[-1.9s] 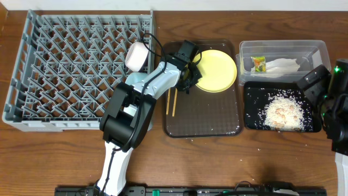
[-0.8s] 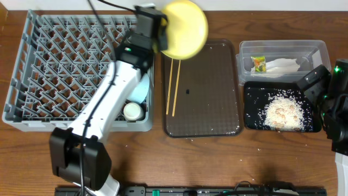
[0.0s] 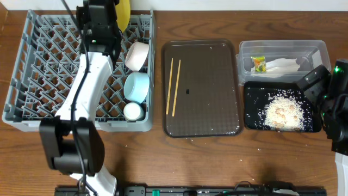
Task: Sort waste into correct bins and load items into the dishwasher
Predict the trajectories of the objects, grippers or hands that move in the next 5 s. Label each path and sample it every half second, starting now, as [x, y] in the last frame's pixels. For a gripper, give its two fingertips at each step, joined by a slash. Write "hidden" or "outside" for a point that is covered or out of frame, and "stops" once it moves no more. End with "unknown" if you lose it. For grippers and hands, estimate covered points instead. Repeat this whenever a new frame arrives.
yellow plate: [116, 9] [114, 22] [114, 23] [115, 23] [115, 23] [117, 22] [125, 19] [126, 15] stops
robot's left gripper: [85, 3]/[86, 3] [93, 14]/[94, 14] [96, 14]/[108, 15] [87, 14]/[103, 14] [59, 23]/[72, 15] [78, 25]/[89, 17] [91, 22]/[102, 15] [88, 20]/[100, 12] [96, 20]/[111, 15] [157, 58]/[173, 59] [172, 82]/[186, 87]

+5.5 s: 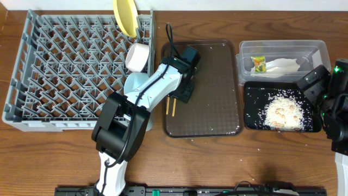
wooden chopstick: [177, 88] [177, 88] [177, 88] [177, 86] [177, 83] [165, 81] [145, 80] [125, 79] [121, 78] stops
robot's left gripper: [173, 92]/[185, 98] [174, 95]/[185, 99] [173, 92]/[184, 95] [177, 93]/[181, 93] [178, 92]/[179, 92] [139, 65]/[140, 65] [109, 69]/[113, 70] [114, 67]/[130, 68] [167, 70]/[182, 73] [168, 82]/[181, 85] [170, 86]/[181, 89]

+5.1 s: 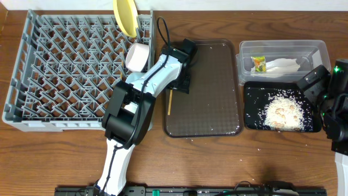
wooden chopstick: [171, 87] [150, 81] [129, 75] [108, 69] [115, 77] [112, 81] stops
robot's left gripper: [172, 87]/[181, 89] [179, 90]/[180, 90] [149, 62]/[150, 62] [107, 62]/[108, 62] [101, 68]/[115, 68] [77, 71]/[105, 69] [73, 75]/[105, 72] stops
robot's right gripper: [312, 75]/[338, 102] [312, 75]/[338, 102] [312, 75]/[338, 102] [312, 75]/[338, 102] [312, 75]/[338, 102] [312, 75]/[338, 102] [312, 75]/[338, 102] [312, 79]/[338, 107] [309, 86]/[333, 106] [273, 107]/[302, 115] [267, 109]/[296, 114]

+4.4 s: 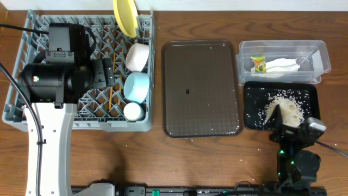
robot's left gripper: [74, 75]/[107, 72] [74, 75]/[107, 72] [74, 75]/[107, 72] [74, 75]/[107, 72] [65, 79]/[102, 76] [63, 78]/[100, 73] [78, 111]/[110, 105] [83, 114]/[114, 109] [86, 114]/[116, 110] stops
robot's right gripper: [278, 105]/[306, 115] [267, 109]/[296, 114] stops

